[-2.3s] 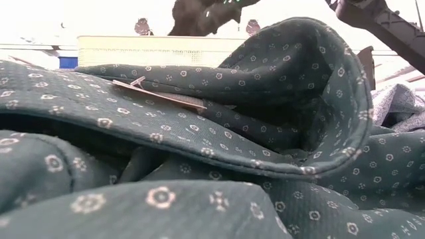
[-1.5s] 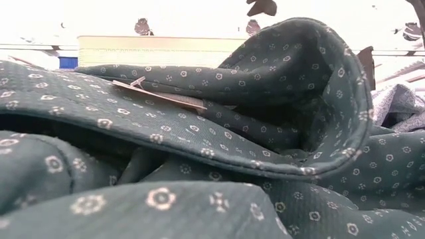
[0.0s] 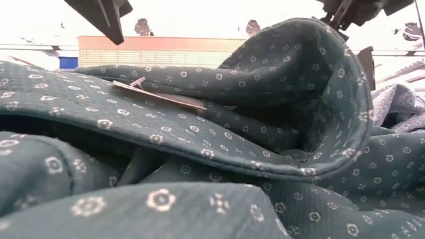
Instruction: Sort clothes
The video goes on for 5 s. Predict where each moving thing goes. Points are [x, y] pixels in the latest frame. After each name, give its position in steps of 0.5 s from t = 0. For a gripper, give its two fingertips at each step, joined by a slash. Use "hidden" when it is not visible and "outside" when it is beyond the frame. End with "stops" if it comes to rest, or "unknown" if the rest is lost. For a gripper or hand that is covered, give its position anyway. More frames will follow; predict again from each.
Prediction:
green patterned shirt: [212, 149] [212, 149] [212, 149] [216, 151] [221, 146] [224, 157] [224, 159] [224, 162] [225, 163] stops
robot's left gripper: [121, 43]/[106, 31] [117, 41]/[99, 30] [116, 37]/[107, 23] [126, 32]/[119, 18] [142, 20]/[140, 5] [145, 35]/[147, 19] [148, 24]/outside [143, 26]/[145, 1] [142, 27]/[145, 2] [140, 23]/outside [130, 48]/[135, 8]
robot's right gripper: [315, 8]/[298, 43] [287, 85]/[267, 93] [273, 118]/[256, 111] [277, 100]/[276, 100] outside outside outside [391, 55]/[358, 60] [376, 104]/[353, 103] [350, 102]/[349, 102] [342, 104]/[342, 104]

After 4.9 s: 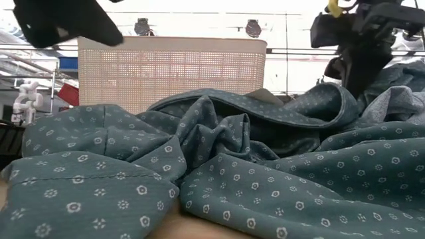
green patterned shirt: [227, 165] [227, 165] [227, 165] [252, 136] [277, 107] [265, 86] [202, 78] [205, 83] [207, 113] [214, 133] [222, 153]
robot's left gripper: [122, 43]/[123, 2] [129, 111]/[142, 94] [140, 144]/[143, 141] outside outside outside outside outside outside outside outside
robot's right gripper: [343, 105]/[343, 105] [345, 104]/[345, 104] [350, 105]/[350, 105] [320, 32]/[320, 32] outside outside outside outside outside [333, 52]/[333, 52] [328, 52]/[328, 58]

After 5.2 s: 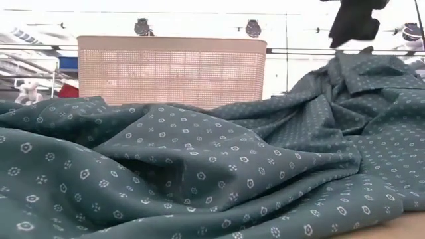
green patterned shirt: [224, 161] [223, 162] [221, 164] [220, 165] [212, 160] [197, 151] [183, 143] [175, 150] [173, 161] stops
light lavender patterned shirt: hidden hidden hidden hidden hidden [380, 124] [377, 124] [377, 124] [377, 124] [377, 124] [372, 120]
robot's right gripper: [329, 41]/[330, 50] [383, 1]/[384, 18] [389, 74]/[393, 87] [388, 124]/[390, 128] [322, 52]/[322, 52] [210, 11]/[210, 11] outside outside outside/[232, 6] [291, 64]/[290, 73] [283, 121]/[285, 124]

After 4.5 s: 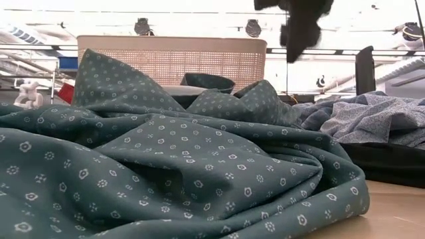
green patterned shirt: [173, 163] [173, 161] [174, 155] [175, 150] [175, 145] [173, 143] [170, 148] stops
light lavender patterned shirt: [377, 124] [373, 121] [363, 111] [352, 101] [341, 94] [329, 93] [357, 121] [359, 123] [359, 123] [359, 124] [365, 121]
robot's right gripper: [290, 57]/[289, 67] [285, 118]/[287, 121] [276, 157]/[282, 159] [277, 120]/[277, 120] [213, 20]/[213, 20] [180, 8]/[179, 12] outside/[190, 22] outside [364, 26]/[362, 37] [418, 106]/[411, 110] [412, 138]/[411, 139]

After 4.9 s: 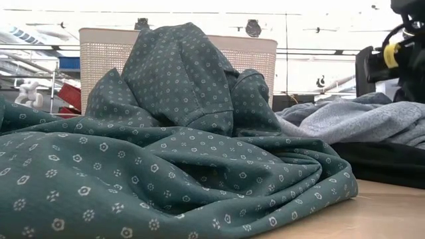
light lavender patterned shirt: [364, 125] [371, 93] [355, 72] [365, 70] [342, 70] [336, 70] [336, 70] [337, 70] [337, 70] [339, 70] [342, 70]
robot's right gripper: [411, 141]/[409, 143] [364, 44]/[364, 44] outside outside outside outside outside outside outside outside outside

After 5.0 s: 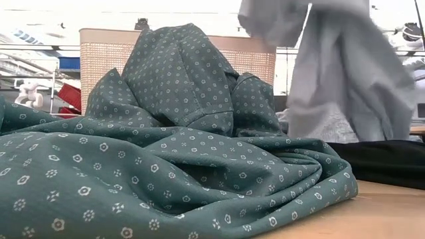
light lavender patterned shirt: [342, 70] [320, 69] [298, 68] [276, 66] [274, 68] [288, 70] [305, 72] [330, 74] [365, 76] [368, 80] [339, 90]

